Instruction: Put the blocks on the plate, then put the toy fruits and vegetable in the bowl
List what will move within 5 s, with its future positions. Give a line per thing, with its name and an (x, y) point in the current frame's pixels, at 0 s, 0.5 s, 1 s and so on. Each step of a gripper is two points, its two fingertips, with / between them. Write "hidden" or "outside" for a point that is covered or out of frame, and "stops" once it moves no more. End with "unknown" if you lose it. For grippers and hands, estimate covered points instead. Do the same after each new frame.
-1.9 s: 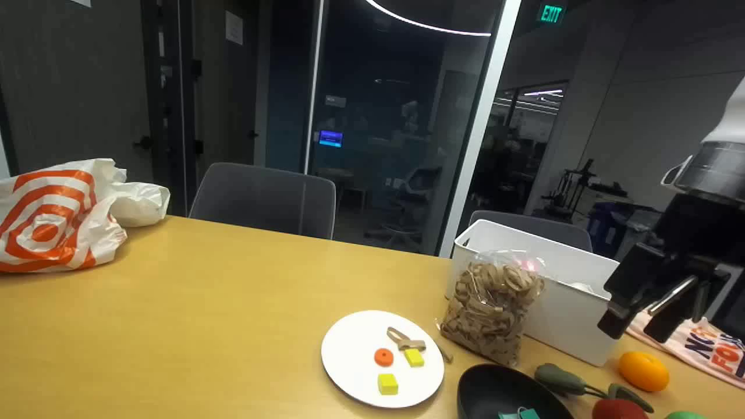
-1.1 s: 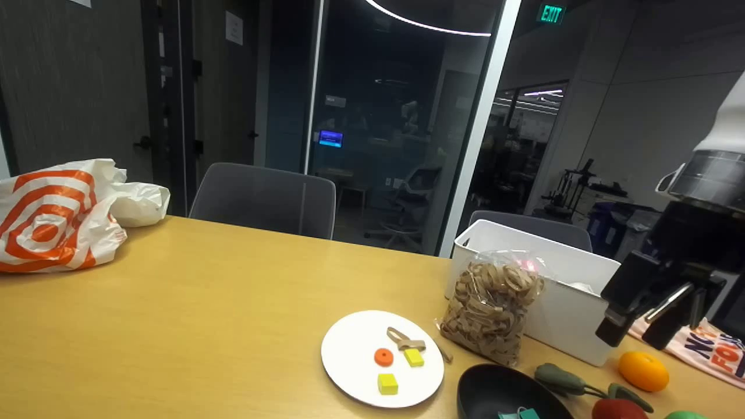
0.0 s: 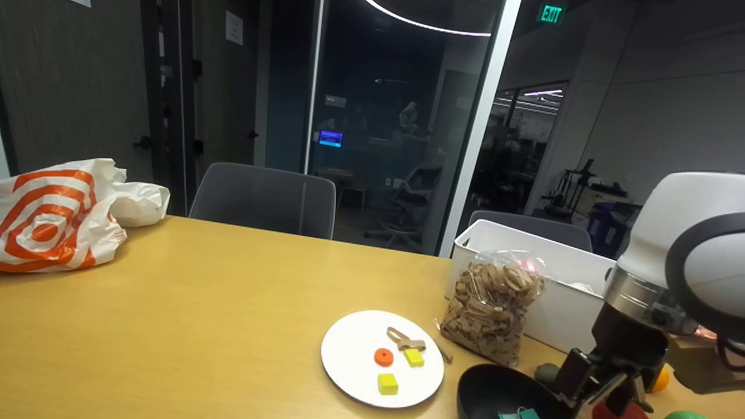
black bowl: (516, 409) (516, 409) (517, 409) (528, 411) (535, 411) (528, 402) (522, 393) (512, 380) (487, 356) (458, 340) (448, 327)
dark green block: (529, 417) (529, 417) (530, 417) (538, 418) (543, 415) (533, 402) (522, 389) (508, 369) (481, 342) (452, 325) (438, 313)
pale green block: (510, 418) (510, 418) (510, 418) hidden hidden hidden hidden (494, 387) (471, 362) (444, 344) (433, 331)
large green block: hidden hidden hidden hidden hidden hidden hidden (491, 412) (473, 390) (446, 371) (439, 356)
thin green rubber band: (520, 414) (520, 414) (522, 415) (531, 416) (537, 414) (528, 404) (520, 393) (508, 376) (481, 348) (452, 330) (438, 316)
gripper: (611, 410)/(567, 417) outside outside outside outside outside (573, 412)/(569, 412) (556, 368)/(552, 369) (529, 337)/(525, 338) (496, 315)/(493, 316) (479, 300)/(476, 302)

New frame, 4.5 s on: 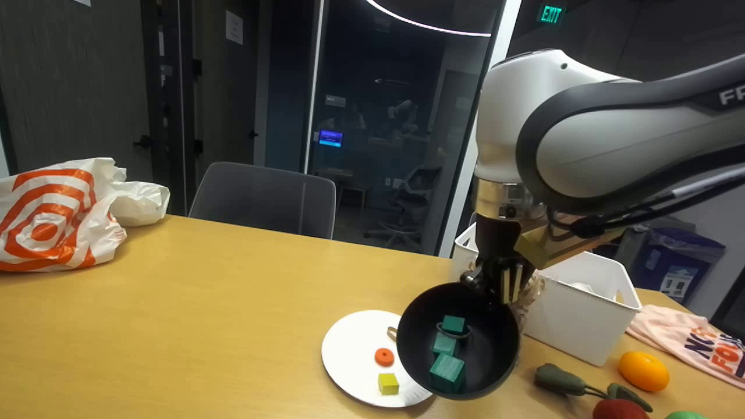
black bowl: (459, 341) (448, 328) (438, 315) (428, 305) (424, 303) (419, 297) (411, 292) (406, 289) (422, 285) (448, 280) (476, 296)
dark green block: (453, 326) (439, 314) (425, 302) (413, 293) (405, 297) (400, 292) hidden (393, 333) (384, 342) (369, 356) (362, 362)
pale green block: (445, 345) (433, 332) (422, 319) (412, 308) (405, 313) (402, 309) hidden (402, 350) stops
large green block: (447, 372) (439, 357) (431, 341) (424, 328) (420, 329) (416, 322) hidden (399, 372) stops
thin green rubber band: (453, 331) (439, 317) (425, 303) (411, 293) (403, 296) (398, 291) (389, 292) (387, 321) (379, 339) (366, 348) (360, 353)
gripper: (498, 316)/(495, 318) (480, 300)/(477, 302) (469, 285)/(466, 287) (459, 271)/(456, 273) (455, 270)/(452, 272) (451, 260)/(449, 262) (445, 259)/(442, 262) (441, 257)/(438, 260) (441, 242)/(439, 244) (465, 240)/(462, 242) (513, 251)/(511, 253)

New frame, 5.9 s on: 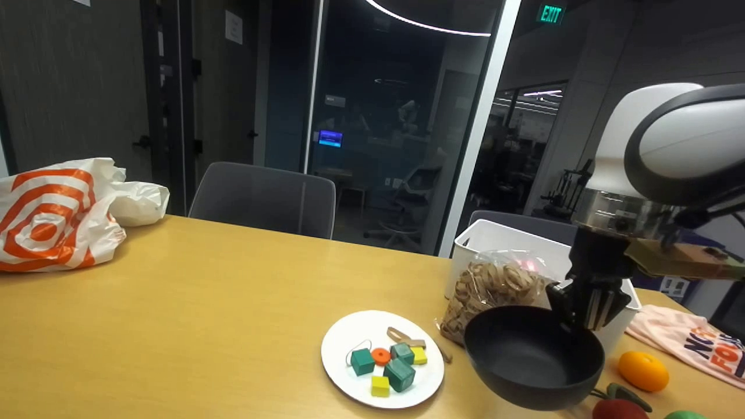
black bowl: (534, 356) (535, 377) (524, 394) (517, 401) stops
plush red radish with green leaves: (605, 405) (605, 405) (605, 405) (605, 405) (605, 405) (605, 405) (605, 405) (603, 389) (597, 354) (577, 324) (554, 319)
gripper: (572, 347)/(568, 347) (572, 375)/(568, 375) (563, 405)/(560, 404) (567, 411)/(547, 407) (605, 387)/(564, 377) (642, 406)/(597, 396) outside outside (619, 379)/(614, 378) (598, 308)/(593, 307) (573, 335)/(570, 335)

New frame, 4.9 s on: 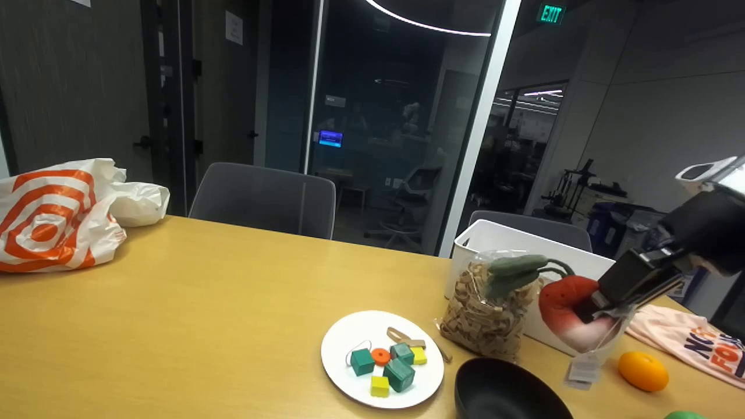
plush red radish with green leaves: (561, 303) (535, 366) (514, 382) (504, 399) (494, 417) stops
gripper: (582, 319)/(579, 318) (558, 381)/(556, 382) (540, 398)/(538, 400) (527, 388)/(523, 399) (535, 365)/(528, 379) (596, 347)/(571, 349) (651, 353)/(611, 349) (696, 365)/(643, 363) (672, 365)/(622, 363) (667, 377)/(619, 375) (649, 376)/(611, 375)

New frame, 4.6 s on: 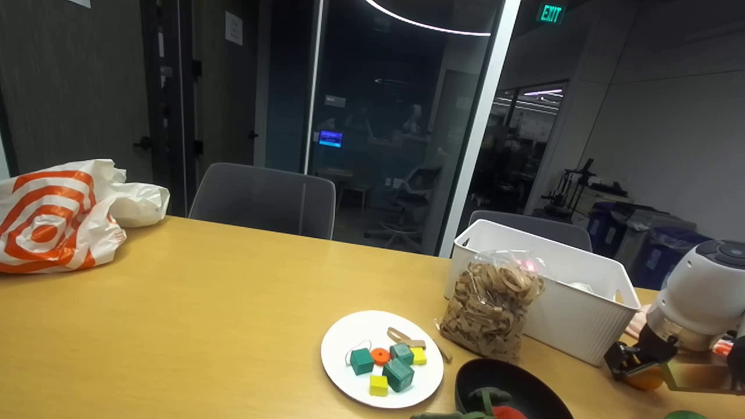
toy orange: (643, 371) (634, 367) (647, 375) (624, 330) (566, 338) (521, 381) (506, 379) (531, 407) stops
gripper: (663, 379)/(616, 377) (649, 376)/(611, 375) (665, 385)/(624, 388) (647, 339)/(611, 349) (580, 343)/(557, 364) (533, 384)/(521, 417) (512, 371)/(497, 405) (528, 345)/(511, 368) (620, 358)/(590, 367) (710, 405)/(658, 404) outside

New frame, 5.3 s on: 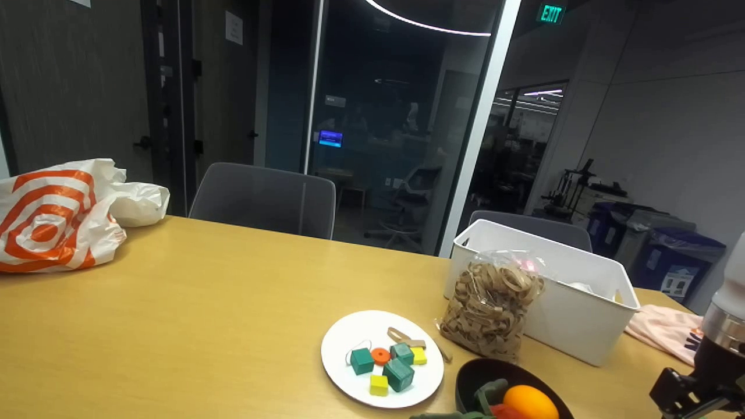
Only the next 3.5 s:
green toy fruit: (686, 418) hidden (643, 362) (561, 334) (515, 354) (501, 368) stops
gripper: outside outside (669, 364)/(624, 362) (577, 325)/(543, 334) (528, 347)/(502, 364) (518, 362)/(494, 380) (527, 351)/(499, 371) (596, 317)/(569, 334)

